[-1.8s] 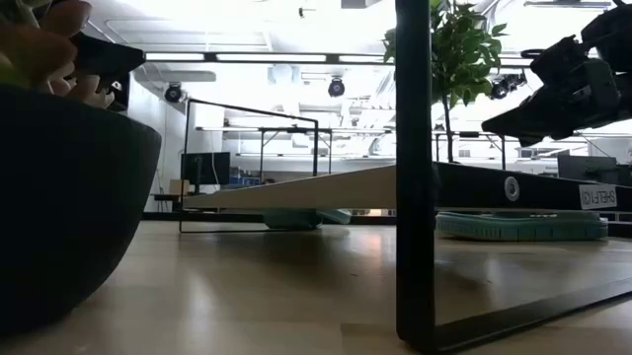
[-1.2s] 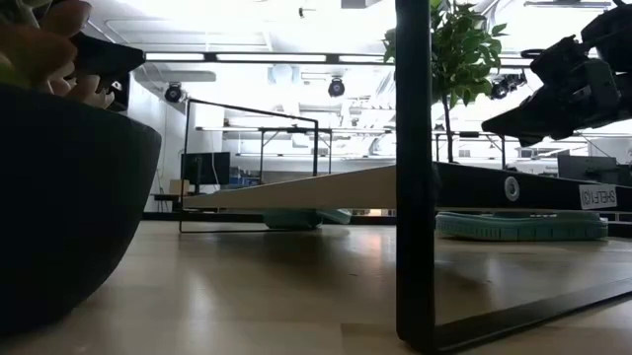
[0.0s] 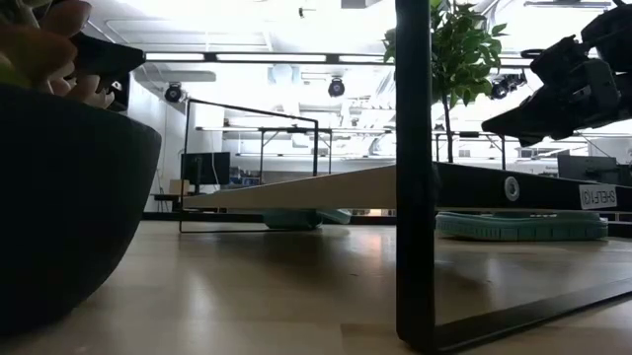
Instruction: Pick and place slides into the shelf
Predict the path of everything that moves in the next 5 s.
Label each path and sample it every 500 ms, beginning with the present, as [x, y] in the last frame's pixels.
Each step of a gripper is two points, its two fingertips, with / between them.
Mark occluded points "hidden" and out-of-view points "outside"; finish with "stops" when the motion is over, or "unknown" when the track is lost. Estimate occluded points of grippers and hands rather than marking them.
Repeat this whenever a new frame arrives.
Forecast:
robot's left gripper: [146, 34]/[146, 34] [146, 34]/[146, 34] [146, 34]/[146, 34] [148, 33]/[148, 33] [150, 34]/[150, 34] [158, 17]/[158, 17] outside outside outside [207, 8]/[207, 8] [214, 47]/[214, 47]
robot's right gripper: [482, 129]/[482, 129] [482, 129]/[482, 129] [481, 128]/[481, 128] [478, 112]/[478, 112] [473, 120]/[473, 120] [472, 85]/[472, 85] [472, 93]/[472, 93] [473, 95]/[473, 95] [473, 94]/[473, 94] [473, 102]/[473, 102] [473, 103]/[473, 103]

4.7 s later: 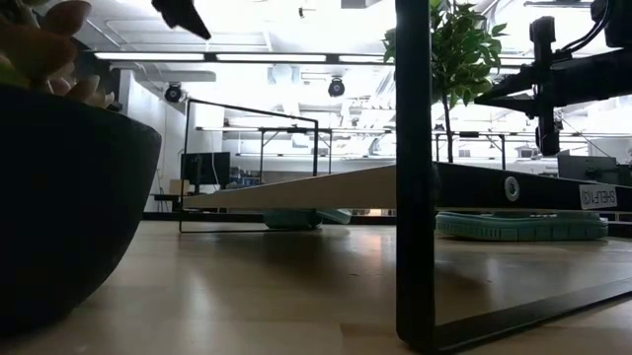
robot's left gripper: [210, 24]/[210, 24] [215, 63]/[215, 63] [214, 95]/[214, 95] [212, 114]/[212, 114] [215, 118]/[215, 118] [217, 139]/[218, 138] [222, 141]/[224, 137] [204, 167]/[205, 164] [210, 162]/[213, 158] [223, 148]/[225, 143] [220, 148]/[223, 143]

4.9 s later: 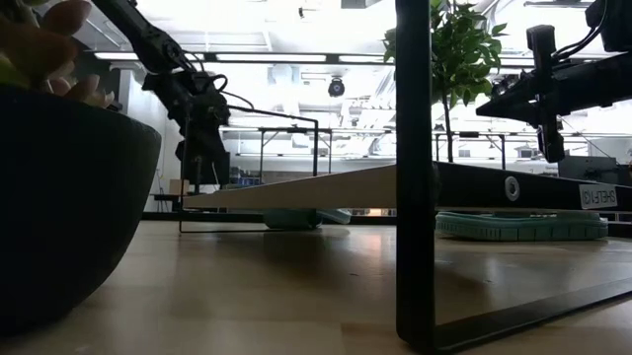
teal slide sandal: [284, 207] [284, 207] [284, 207] [284, 207] [284, 207] [284, 207] [284, 207] [288, 207] [292, 206] [294, 205] [298, 201]
robot's left gripper: [221, 148]/[224, 143] [218, 160]/[222, 155] [206, 176]/[215, 168] [207, 177]/[223, 160] [205, 179]/[221, 163] [208, 185]/[224, 169] [213, 193]/[229, 177] [226, 190]/[240, 172] [231, 185]/[243, 164] [237, 177]/[241, 169] [243, 169]/[246, 161]

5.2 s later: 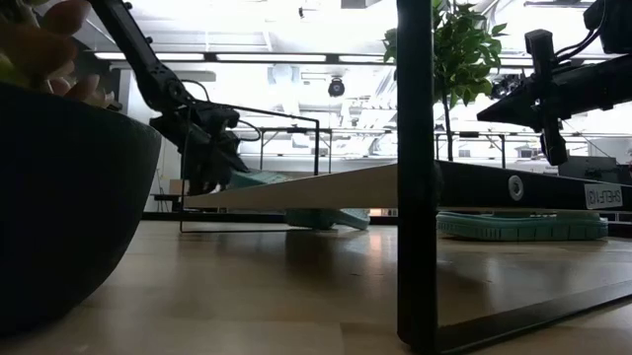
teal slide sandal: [299, 199] [304, 181] [305, 143] [292, 112] [279, 88] [291, 55] [290, 41] [285, 39] [292, 46] [302, 60] [295, 94]
robot's left gripper: [246, 165]/[248, 157] [262, 130]/[264, 123] [264, 94]/[265, 87] [254, 60]/[254, 55] [244, 26]/[244, 23] outside outside outside outside outside [266, 6]/[262, 9]
robot's right gripper: [476, 119]/[476, 119] [476, 119]/[476, 119] [476, 119]/[476, 119] [477, 120]/[477, 120] [477, 123]/[477, 123] [477, 124]/[477, 124] [478, 127]/[478, 127] stops

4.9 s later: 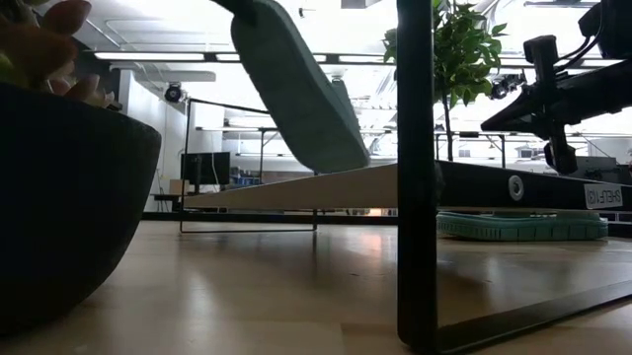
teal slide sandal: [299, 88] [279, 117] [267, 130] [257, 149] [247, 171] stops
robot's left gripper: outside/[260, 0] [239, 44]/[234, 48] [220, 63]/[215, 67] [213, 77]/[198, 87] [193, 91]/[158, 105] [190, 85]/[147, 99] outside outside outside outside outside
robot's right gripper: [480, 129]/[480, 129] [480, 130]/[480, 130] [480, 134]/[480, 134] [480, 134]/[480, 134] [480, 134]/[480, 134] [477, 123]/[477, 123] [468, 97]/[468, 97] [444, 79]/[444, 79] [419, 81]/[419, 81] [364, 85]/[366, 97] [336, 120]/[340, 134]

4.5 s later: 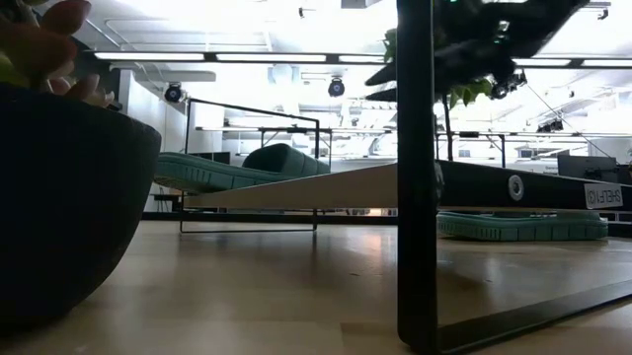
teal slide sandal: [242, 172] [242, 172] [242, 172] [242, 172] [242, 172] [242, 172] [240, 172] [230, 172] [224, 172] [225, 172] [238, 173]
robot's right gripper: [364, 85]/[366, 97] [336, 120]/[340, 134] [329, 141]/[334, 153] [324, 152]/[330, 164] [317, 152]/[323, 164] [317, 153]/[323, 165] [313, 157]/[319, 170] [280, 151]/[285, 162] [283, 157]/[285, 161] [285, 158]/[286, 160] [306, 161]/[307, 163]

